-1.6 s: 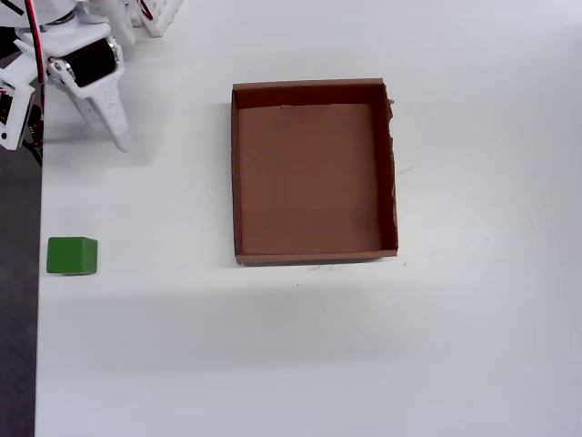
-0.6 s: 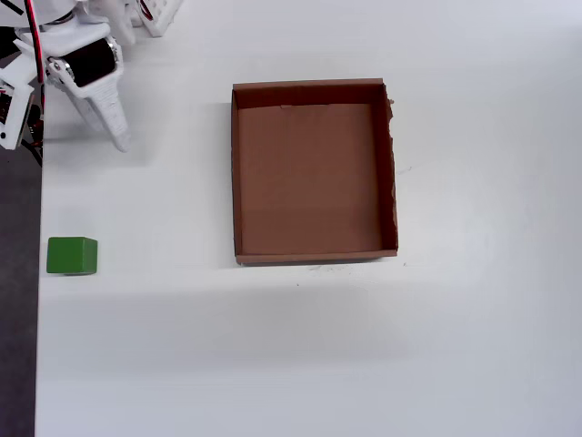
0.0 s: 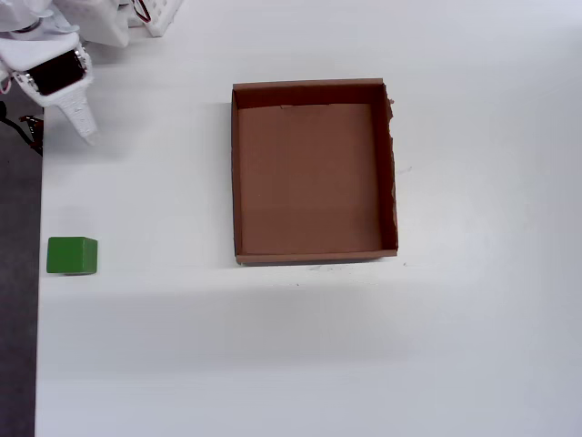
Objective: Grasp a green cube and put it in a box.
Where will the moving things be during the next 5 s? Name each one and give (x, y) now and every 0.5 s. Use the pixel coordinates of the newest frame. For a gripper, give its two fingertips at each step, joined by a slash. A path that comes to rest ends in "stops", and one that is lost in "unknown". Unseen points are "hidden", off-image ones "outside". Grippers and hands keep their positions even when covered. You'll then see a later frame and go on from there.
green cube: (72, 256) (72, 256) (72, 256) (72, 256) (72, 256) (75, 255) (107, 243) (209, 209) hidden hidden hidden
gripper: (69, 91)/(74, 99) (42, 135)/(50, 149) (24, 195)/(39, 205) (34, 230)/(52, 235) (44, 247)/(61, 250) (47, 249)/(51, 250) (68, 241)/(68, 241) (170, 210)/(171, 210) (255, 178)/(256, 178) (272, 164)/(273, 164) (280, 150)/(285, 149)

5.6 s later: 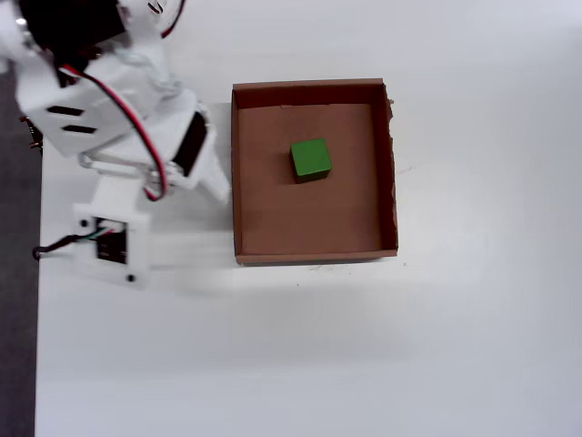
gripper: (178, 179)/(188, 182) (92, 85)/(98, 91) (90, 86)/(94, 93) stops

